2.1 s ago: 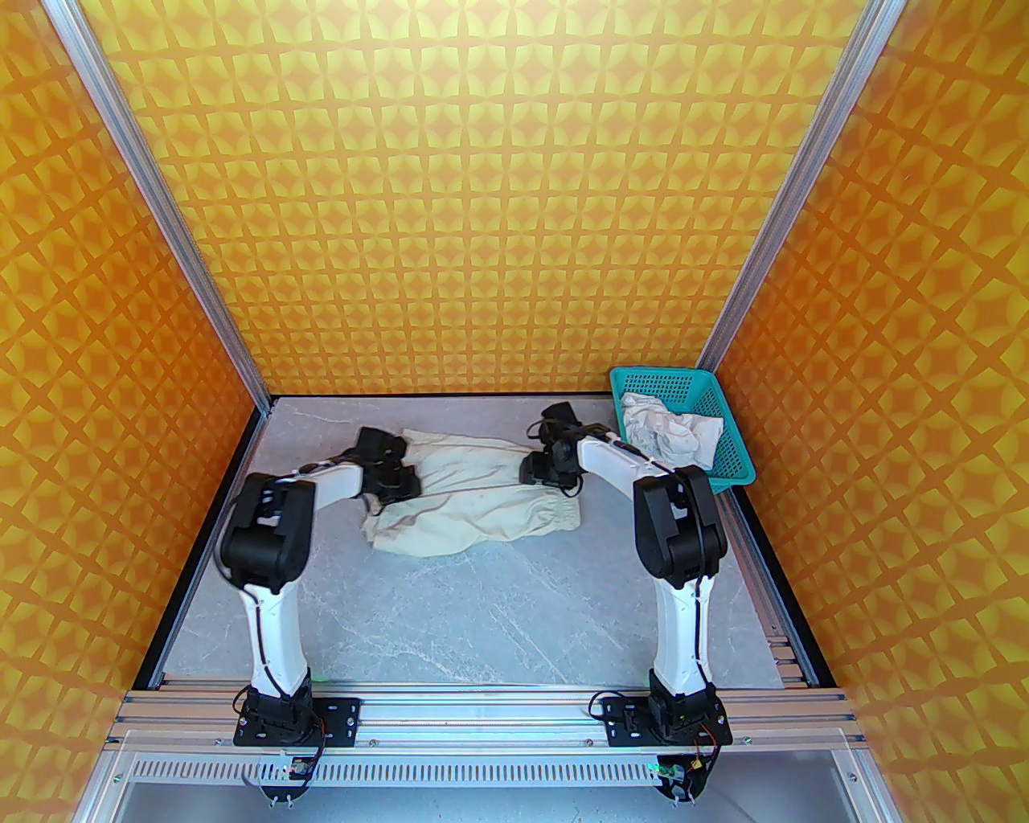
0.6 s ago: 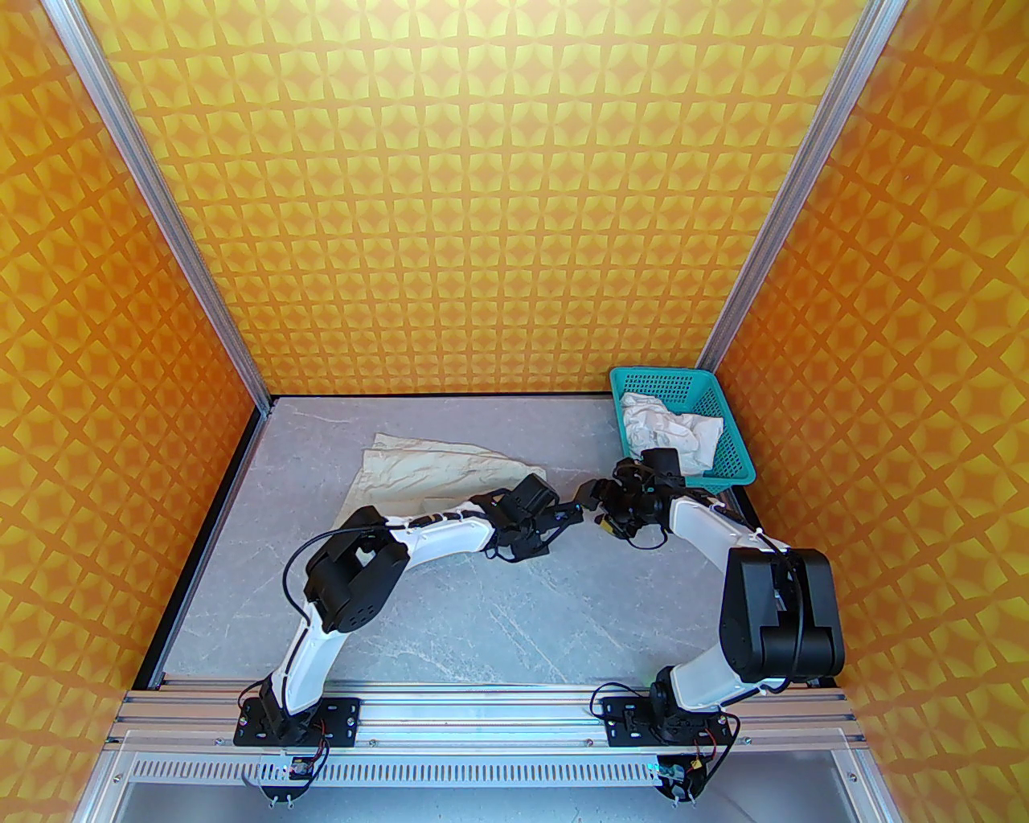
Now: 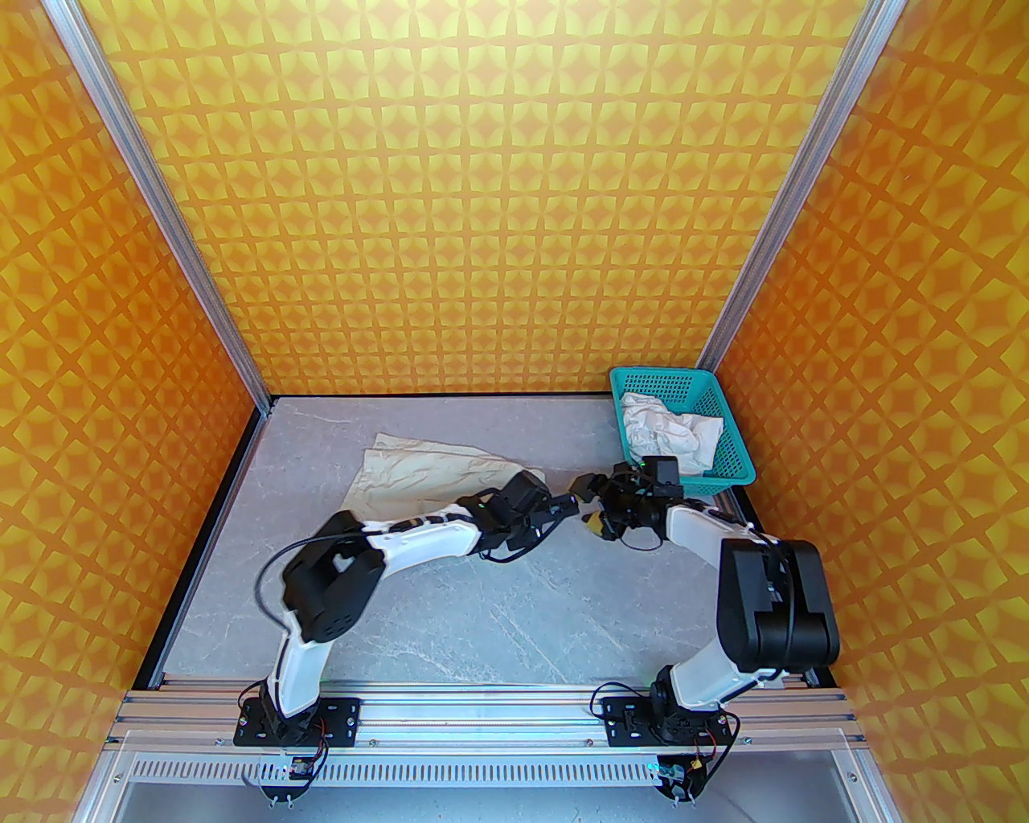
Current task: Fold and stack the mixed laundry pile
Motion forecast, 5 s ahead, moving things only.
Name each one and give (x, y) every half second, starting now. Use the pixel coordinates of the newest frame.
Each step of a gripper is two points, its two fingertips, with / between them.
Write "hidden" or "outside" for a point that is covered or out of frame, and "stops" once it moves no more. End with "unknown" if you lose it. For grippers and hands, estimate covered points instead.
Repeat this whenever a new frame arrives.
beige shorts: (437, 500) (442, 503) (442, 505) (462, 514) (490, 524) (492, 525) (479, 527) (489, 527) (503, 527) stops
left gripper: (532, 530)/(535, 535) (539, 519)/(542, 524) (536, 510)/(537, 532) (517, 506)/(517, 526) (496, 507)/(496, 513) (512, 509)/(512, 513) (508, 501)/(508, 506) (481, 491)/(481, 498) (451, 521)/(451, 528) (448, 530)/(448, 537) (449, 530)/(449, 537)
right gripper: (571, 484)/(588, 527) (543, 489)/(548, 532) (543, 494)/(546, 513) (555, 491)/(557, 499) (568, 479)/(569, 486) (549, 463)/(549, 469) (523, 468)/(524, 475) (544, 471)/(546, 477) (546, 471)/(548, 477) (510, 481)/(512, 487) (482, 488)/(484, 494)

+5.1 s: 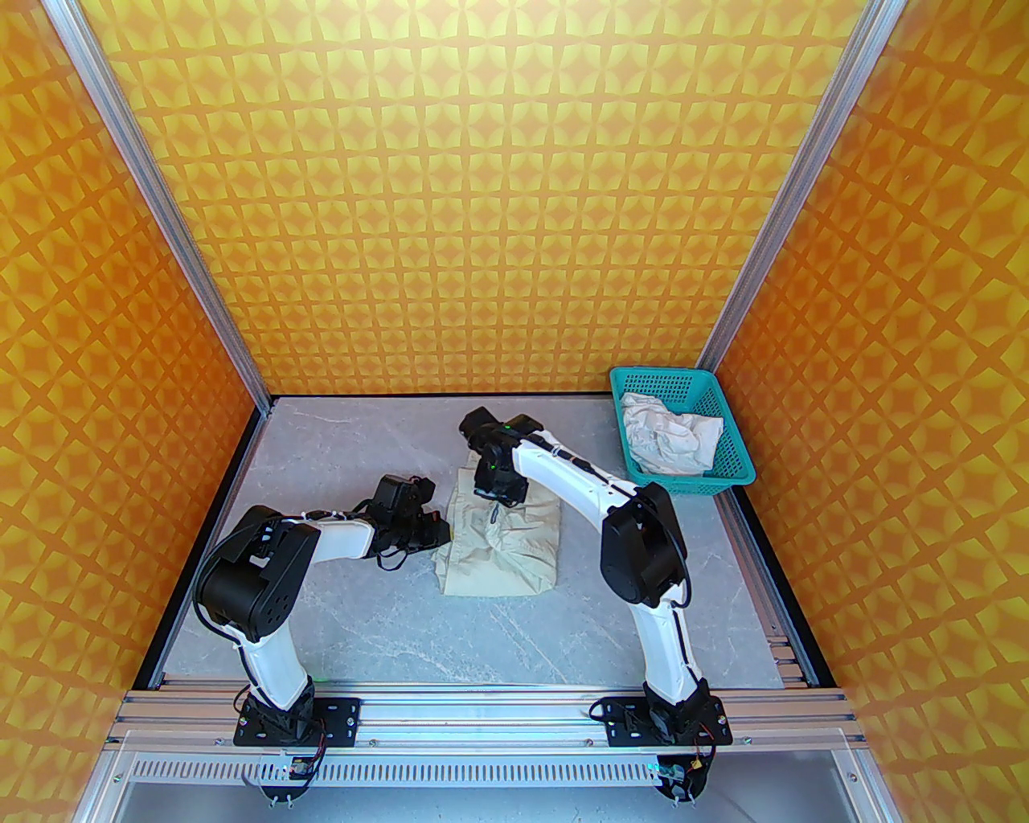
left gripper: (449, 530)/(449, 537) (449, 530)/(449, 537) (456, 531)/(456, 537) (463, 532)/(463, 538) (462, 526)/(462, 532) (420, 513)/(420, 520) (394, 525)/(394, 531) (407, 525)/(399, 541) (437, 520)/(411, 558) (462, 507)/(427, 552) (462, 509)/(429, 555)
right gripper: (478, 489)/(479, 495) (461, 489)/(463, 495) (480, 492)/(481, 498) (499, 494)/(500, 501) (506, 500)/(507, 507) (471, 542)/(473, 555) (454, 590)/(457, 605) (460, 578)/(461, 585) (470, 556)/(472, 562) stops

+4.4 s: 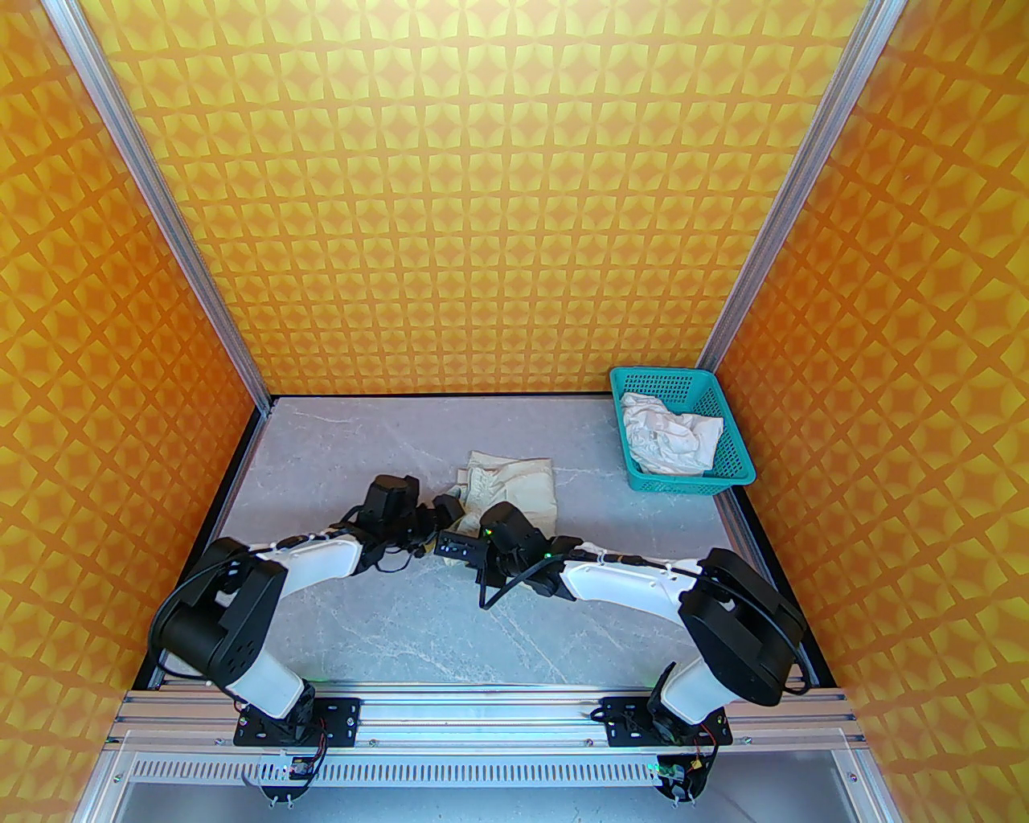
beige shorts: (502, 518) (502, 518) (502, 518) (503, 518) (504, 518) (498, 517) (435, 493) (363, 469) (310, 456) (294, 455) (288, 457)
left gripper: (461, 506)/(426, 551) (462, 509)/(428, 554) (463, 511)/(431, 557) (475, 500)/(449, 548) (476, 506)/(466, 529) (468, 510)/(466, 517) (409, 478)/(407, 484) (339, 451)/(338, 457) (281, 438)/(281, 445) (272, 408)/(272, 414) (275, 373)/(275, 379)
right gripper: (473, 559)/(474, 566) (475, 557)/(476, 564) (477, 555)/(477, 561) (478, 555)/(478, 561) (480, 546)/(473, 563) (500, 517)/(475, 555) (519, 491)/(505, 513) (546, 463)/(544, 470) (581, 428)/(580, 436) (615, 417)/(613, 431) (648, 412)/(645, 432)

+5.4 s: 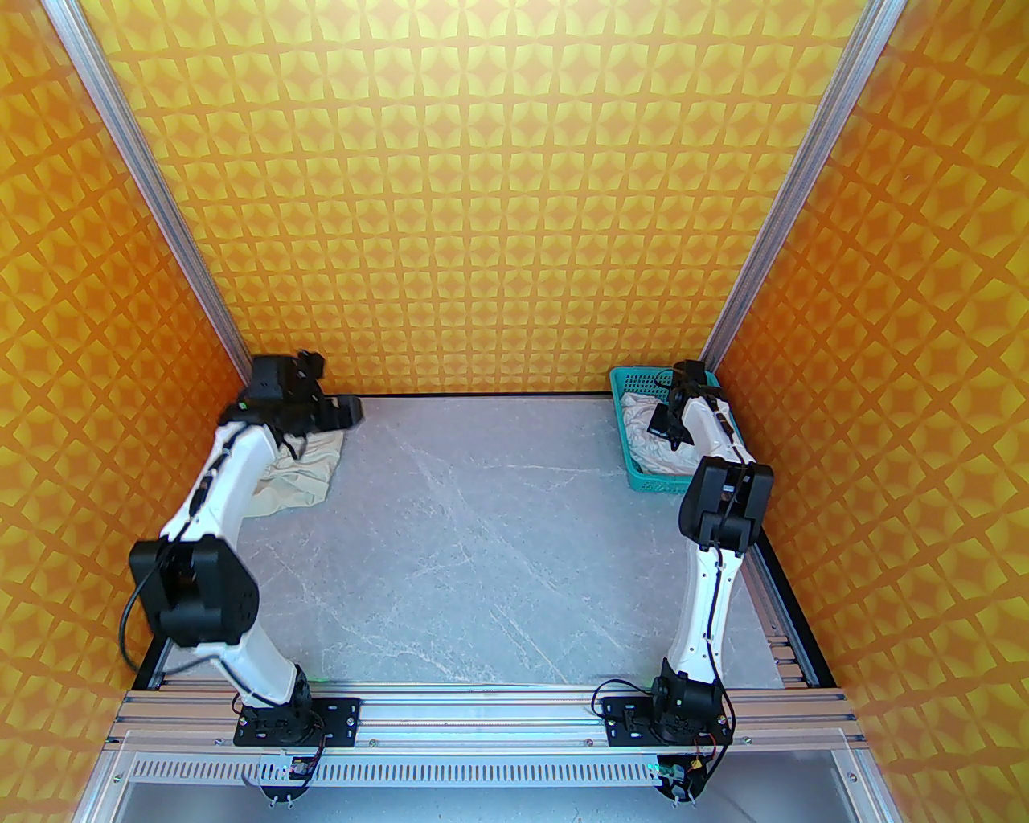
white t-shirt: (669, 437) (656, 416) (608, 408) (569, 478) (531, 548) (516, 514) (501, 480) (486, 445) (483, 475) (481, 504) (479, 534)
left gripper: (362, 408)/(362, 415) (408, 458)/(408, 465) (407, 471)/(407, 477) (427, 514)/(426, 520) (447, 556)/(445, 563) (413, 524)/(413, 530) (379, 492)/(380, 498) (346, 460)/(347, 466) (349, 451)/(350, 458) (352, 443)/(353, 449) (355, 434)/(355, 440)
right gripper: (653, 423)/(651, 429) (635, 371)/(633, 378) (629, 333)/(627, 341) (592, 418)/(592, 425) (556, 503)/(556, 510) (576, 450)/(576, 456) (596, 397)/(595, 403) (616, 344)/(614, 350) (594, 344)/(593, 350) (573, 344)/(571, 350) (551, 344)/(550, 350)

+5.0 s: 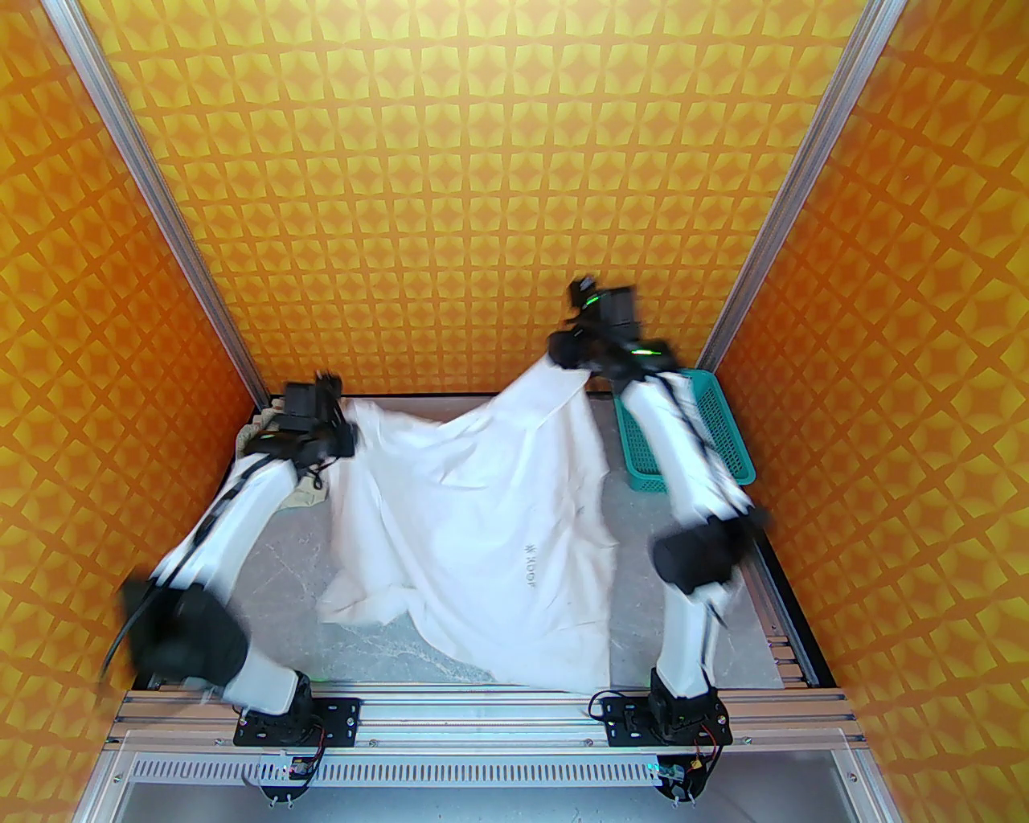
white t-shirt: (479, 534) (461, 556) (467, 540) (478, 513) (479, 506) (479, 506) (479, 506) (478, 503) (480, 475) (479, 436) (476, 394)
left gripper: (355, 434)/(355, 440) (386, 474)/(386, 482) (423, 489)/(423, 496) (447, 458)/(447, 465) (421, 471)/(421, 479) (350, 556)/(339, 577) (345, 575)/(333, 596) (344, 559)/(341, 566) (277, 460)/(279, 465) (262, 414)/(265, 419) (259, 380)/(264, 385)
right gripper: (551, 344)/(550, 350) (542, 450)/(542, 458) (529, 484)/(529, 490) (537, 455)/(537, 461) (563, 468)/(563, 476) (584, 555)/(593, 569) (582, 571)/(604, 592) (587, 563)/(590, 569) (670, 459)/(668, 466) (681, 410)/(678, 416) (674, 373)/(672, 380)

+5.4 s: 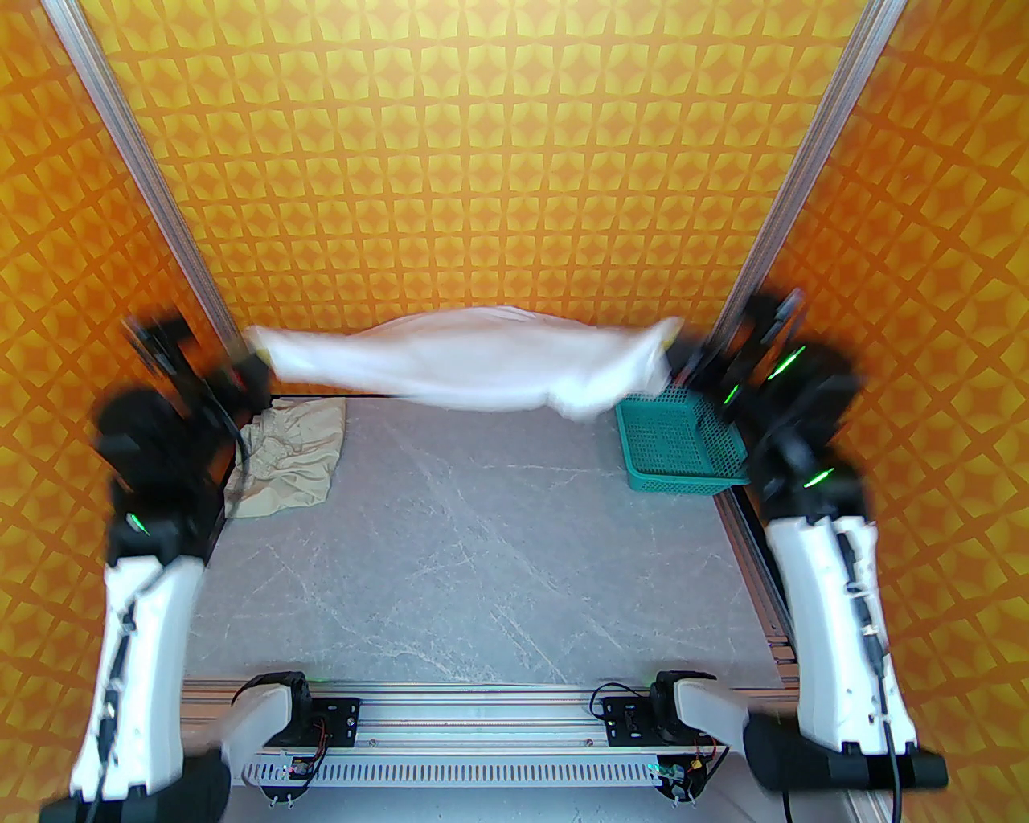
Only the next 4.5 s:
white t-shirt: (474, 360) (477, 447) (479, 500) (479, 500) (487, 519) (487, 519) (488, 516) (486, 508) stops
left gripper: (257, 354)/(262, 358) (314, 456)/(316, 465) (379, 518)/(381, 526) (397, 500)/(397, 506) (392, 497)/(392, 503) (396, 471)/(396, 477) (404, 453)/(404, 460) (405, 437)/(405, 444) (409, 460)/(409, 466) (410, 489)/(410, 495)
right gripper: (669, 344)/(667, 350) (614, 460)/(613, 469) (553, 532)/(553, 540) (543, 522)/(543, 529) (559, 564)/(559, 571) (547, 513)/(547, 520) (535, 489)/(535, 495) (555, 489)/(555, 495) (549, 556)/(550, 566) (540, 608)/(543, 624)

